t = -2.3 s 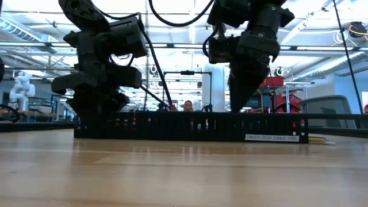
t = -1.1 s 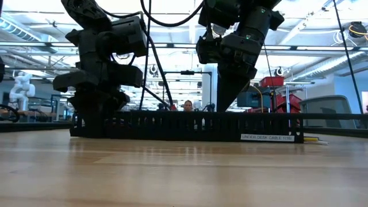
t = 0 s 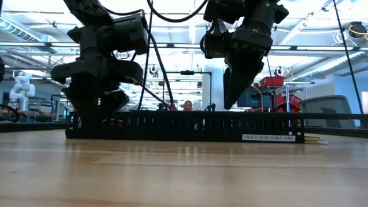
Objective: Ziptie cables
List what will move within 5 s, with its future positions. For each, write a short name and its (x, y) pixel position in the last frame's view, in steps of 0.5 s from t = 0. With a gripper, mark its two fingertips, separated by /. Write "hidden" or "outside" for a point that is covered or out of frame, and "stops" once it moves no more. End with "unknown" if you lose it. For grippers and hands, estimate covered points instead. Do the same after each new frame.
robot's left gripper: (110, 136)/(90, 133) (83, 133)/(57, 130) (94, 138)/(71, 139) (87, 145)/(63, 147) (87, 140)/(61, 142) (87, 141)/(71, 142) stops
robot's right gripper: (228, 104)/(227, 109) (230, 104)/(228, 109) (231, 104)/(229, 110) (235, 106)/(232, 111) (236, 106)/(233, 111) (236, 106)/(233, 111) (219, 81)/(219, 87) (221, 92)/(221, 92) (243, 107)/(243, 107) (243, 113)/(243, 113) (225, 113)/(225, 113)

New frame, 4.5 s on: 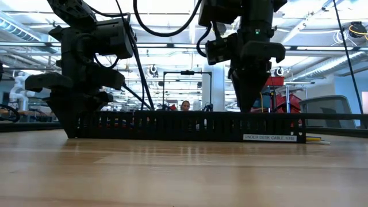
black slotted cable raceway: (187, 127) (187, 127) (187, 127) (187, 127) (187, 127) (187, 127) (187, 127) (195, 127) stops
long black raceway cover: (251, 115) (251, 115) (246, 115) (237, 114) (228, 114) (223, 114) (218, 114) (246, 115) (240, 115) stops
bundle of cables: (200, 135) (200, 135) (196, 135) (191, 135) (190, 135) (190, 135) (190, 135) (196, 135) stops
robot's left gripper: (87, 141)/(71, 142) (87, 141)/(72, 142) (88, 141)/(73, 142) (88, 141)/(73, 142) (88, 141)/(72, 142) (88, 141)/(72, 142) (88, 141)/(73, 142) (93, 140)/(79, 141) (93, 140)/(79, 141) (93, 140)/(79, 141) (96, 140)/(82, 141)
robot's right gripper: (243, 113)/(243, 113) (225, 113)/(225, 113) (216, 122)/(216, 122) (205, 132)/(205, 132) (186, 132)/(186, 132) (168, 135)/(168, 135) (151, 136)/(151, 136) (179, 112)/(179, 112) (171, 117)/(171, 117) (144, 126)/(144, 126) (125, 96)/(125, 96)

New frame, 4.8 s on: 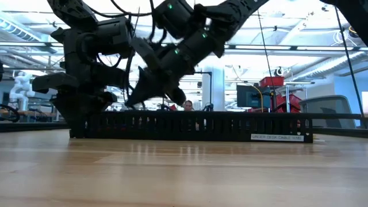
long black raceway cover: (241, 115) (242, 115) (244, 115) (244, 115) (245, 115) (232, 115) (204, 114) stops
robot's right gripper: (128, 105)/(128, 105) (131, 75)/(131, 75) (221, 80)/(221, 80) (252, 112)/(252, 112) (245, 99)/(245, 99) (231, 123)/(231, 123) (204, 122)/(204, 122) (193, 107)/(193, 107) (232, 52)/(232, 52) (289, 108)/(289, 108) (288, 115)/(288, 115)

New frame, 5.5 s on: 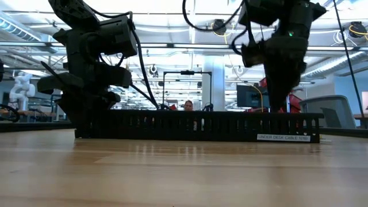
black slotted cable raceway: (202, 127) (208, 127) (211, 126) (209, 126) stops
long black raceway cover: (206, 114) (211, 114) stops
robot's left gripper: (100, 139)/(86, 140) (107, 136)/(94, 136) (106, 130)/(90, 125) (92, 125)/(75, 114) (76, 122)/(57, 109) (125, 65)/(125, 41) (106, 104)/(101, 94) (101, 102)/(97, 100) (104, 97)/(89, 94) (105, 104)/(93, 97) (106, 112)/(94, 107)
robot's right gripper: (274, 112)/(274, 112) (264, 96)/(264, 97) (264, 95)/(263, 97) (263, 95)/(262, 97) (261, 96)/(259, 98) (262, 98)/(260, 99) (262, 100)/(260, 99) (260, 99)/(257, 98) (250, 95)/(248, 95) (250, 95)/(248, 95) (247, 94)/(246, 94)

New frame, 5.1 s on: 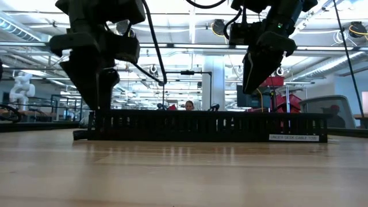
long black raceway cover: (213, 114) (213, 114) (213, 114) (213, 114) (213, 114) (214, 114) (214, 114) (215, 114) (216, 114) (208, 114) (200, 114)
bundle of cables: (204, 136) (204, 136) (204, 136) (204, 136) (204, 136) (204, 136) (204, 136) (205, 136) (207, 136) (208, 136) (212, 136)
robot's left gripper: (106, 113)/(94, 109) (103, 132)/(88, 132) (108, 133)/(96, 135) (102, 136)/(89, 137) (103, 138)/(90, 140) (102, 139)/(89, 141) (102, 139)/(90, 141) (104, 138)/(92, 141) (106, 138)/(95, 140) stops
robot's right gripper: (246, 94)/(245, 94) (246, 93)/(245, 94) (266, 96)/(263, 96) (264, 95)/(261, 95) (263, 88)/(261, 89) (263, 88)/(261, 88) (268, 89)/(265, 90) (290, 98)/(286, 99) (294, 110)/(290, 110) (270, 121)/(268, 121) (282, 124)/(279, 123)

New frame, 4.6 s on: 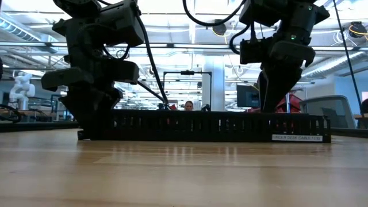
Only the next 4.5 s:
long black raceway cover: (206, 114) (199, 114) (196, 114) (191, 113) stops
robot's left gripper: (106, 138)/(94, 140) (108, 138)/(97, 140) (107, 135)/(95, 136) (108, 126)/(93, 119) (109, 102)/(95, 92) (104, 76)/(99, 67) (94, 84)/(91, 78) (101, 86)/(99, 81) (65, 114)/(52, 112) (81, 135)/(70, 138)
robot's right gripper: (270, 121)/(268, 121) (285, 124)/(283, 124) (297, 122)/(294, 122) (289, 115)/(286, 115) (286, 110)/(280, 111) (322, 90)/(320, 89) (332, 136)/(332, 136) (323, 145)/(323, 145) stops

